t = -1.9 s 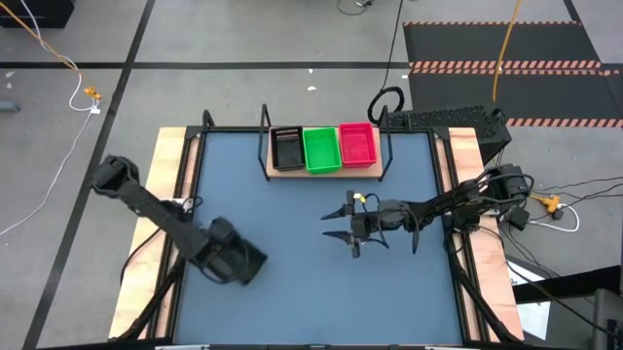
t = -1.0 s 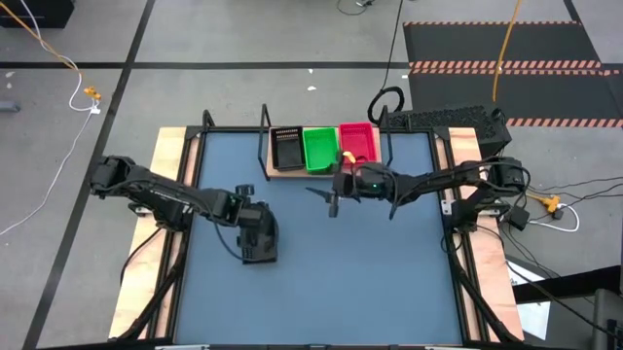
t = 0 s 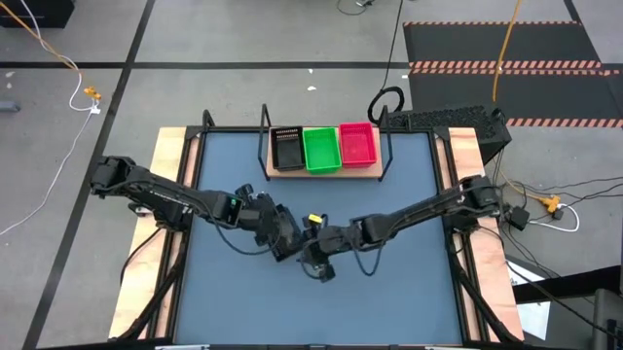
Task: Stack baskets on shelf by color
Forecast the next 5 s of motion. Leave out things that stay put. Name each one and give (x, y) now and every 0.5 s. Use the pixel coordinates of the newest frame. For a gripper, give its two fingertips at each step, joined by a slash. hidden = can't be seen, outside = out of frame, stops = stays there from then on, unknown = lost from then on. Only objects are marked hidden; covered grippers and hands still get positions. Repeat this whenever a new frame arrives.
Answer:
black plastic basket: (282, 233) (283, 214) (282, 215) (283, 218) (290, 230) (283, 219) (275, 208) (288, 144) (289, 138) (288, 145) (289, 148)
robot's left gripper: (268, 212)/(268, 213) (266, 195)/(267, 195) (262, 196)/(262, 196) (267, 198)/(268, 199) (277, 212)/(277, 213) (260, 222)/(261, 228) (231, 194)/(233, 202) (229, 190)/(231, 198) (226, 180)/(230, 187) (224, 174)/(228, 181) (221, 173)/(224, 178)
robot's right gripper: (295, 260)/(291, 247) (286, 219)/(285, 206) (281, 236)/(278, 224) (291, 246)/(287, 234) (296, 249)/(295, 247) (285, 270)/(285, 270) (279, 233)/(279, 233) (286, 157)/(286, 157) (285, 159)/(285, 159) (284, 161)/(284, 158) (298, 167)/(300, 157)

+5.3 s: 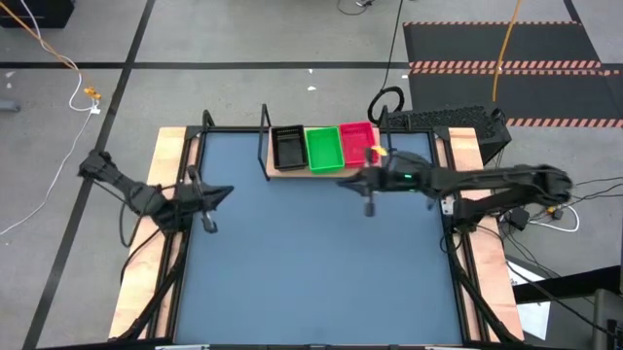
robot's left gripper: (234, 187)/(234, 187) (246, 183)/(246, 183) (245, 185)/(245, 185) (241, 188)/(241, 188) (242, 194)/(242, 195) (246, 198)/(246, 200) stops
robot's right gripper: (332, 181)/(332, 180) (370, 181)/(370, 181) (381, 193)/(381, 193) (391, 199)/(391, 199) (399, 204)/(399, 204) (392, 195)/(392, 195) stops

